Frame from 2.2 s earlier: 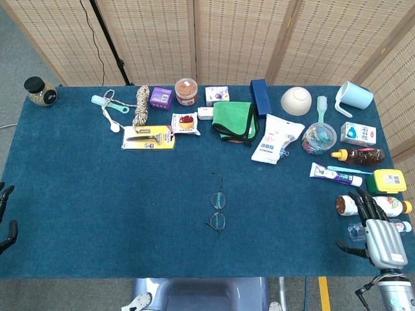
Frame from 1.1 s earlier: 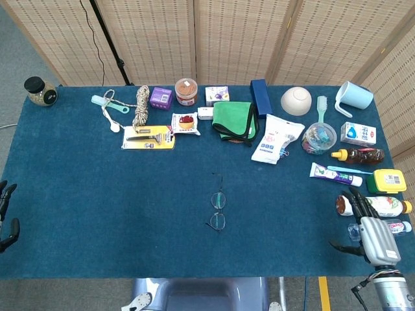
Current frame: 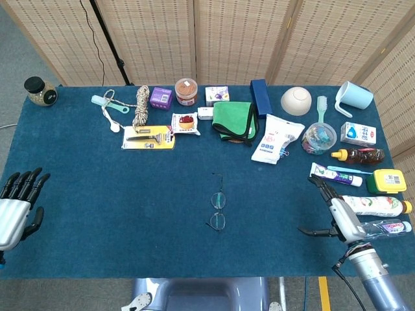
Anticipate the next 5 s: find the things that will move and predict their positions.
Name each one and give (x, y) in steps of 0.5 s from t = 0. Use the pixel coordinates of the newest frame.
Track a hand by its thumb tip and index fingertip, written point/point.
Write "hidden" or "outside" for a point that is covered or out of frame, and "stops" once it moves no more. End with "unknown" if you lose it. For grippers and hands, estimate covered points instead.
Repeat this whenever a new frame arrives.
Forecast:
thin wire-framed eyeglasses: (217, 205) (217, 205) (217, 205) (217, 205) (217, 205) (217, 205) (217, 205) (217, 204) (214, 203) (205, 201) (198, 201)
left robot hand: (41, 208)/(49, 175) (77, 203)/(94, 176) (114, 205)/(138, 185) (152, 214)/(177, 202) (181, 226)/(205, 220) (206, 238)/(229, 234) (219, 245)/(240, 241) (214, 236)/(231, 230) (200, 228)/(213, 220) (175, 224)/(187, 212) (160, 222)/(174, 206)
right robot hand: (298, 228)/(309, 178) (313, 227)/(320, 177) (324, 228)/(334, 179) (330, 232)/(342, 184) (334, 232)/(347, 184) (338, 232)/(353, 183) (343, 233)/(359, 183) (343, 233)/(360, 184) (341, 234)/(358, 185) (337, 234)/(353, 185) (335, 234)/(351, 185)

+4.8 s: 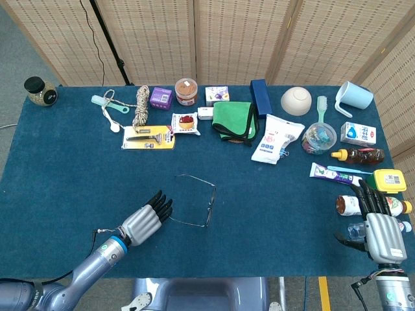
thin wire-framed eyeglasses: (198, 201) (198, 201) (198, 201) (198, 201) (198, 201) (198, 201) (186, 205) (180, 206) (182, 204) (186, 201) (190, 200)
left robot hand: (162, 222)/(172, 209) (158, 222)/(177, 202) (158, 230)/(191, 198) (175, 228)/(212, 203) (191, 222)/(219, 207) (200, 219)/(216, 208) (195, 218)/(209, 206) (193, 220)/(204, 205) (192, 220)/(204, 203) (189, 215)/(206, 202) (174, 217)/(205, 191)
right robot hand: (335, 234)/(351, 185) (335, 234)/(351, 185) (336, 233)/(351, 184) (337, 231)/(355, 183) (341, 233)/(360, 183) stops

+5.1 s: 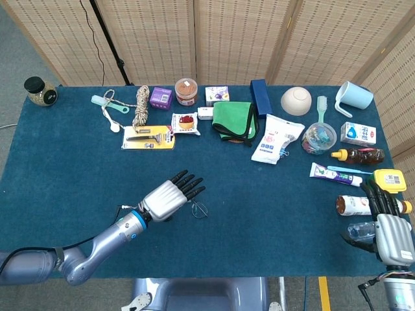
left robot hand: (171, 218)/(205, 188) (169, 211)/(196, 172) (170, 202)/(186, 170) (175, 205)/(190, 160) (182, 224)/(200, 181) (183, 235)/(207, 194) (188, 240)/(213, 199) (203, 233)/(216, 192) (209, 225)/(217, 191) (208, 222)/(215, 189) (197, 218)/(205, 182)

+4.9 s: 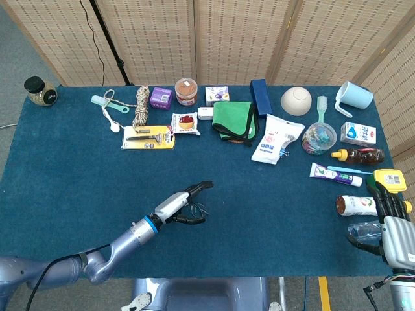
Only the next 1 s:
left robot hand: (205, 220)/(213, 185) (167, 213)/(170, 170) (109, 215)/(102, 169)

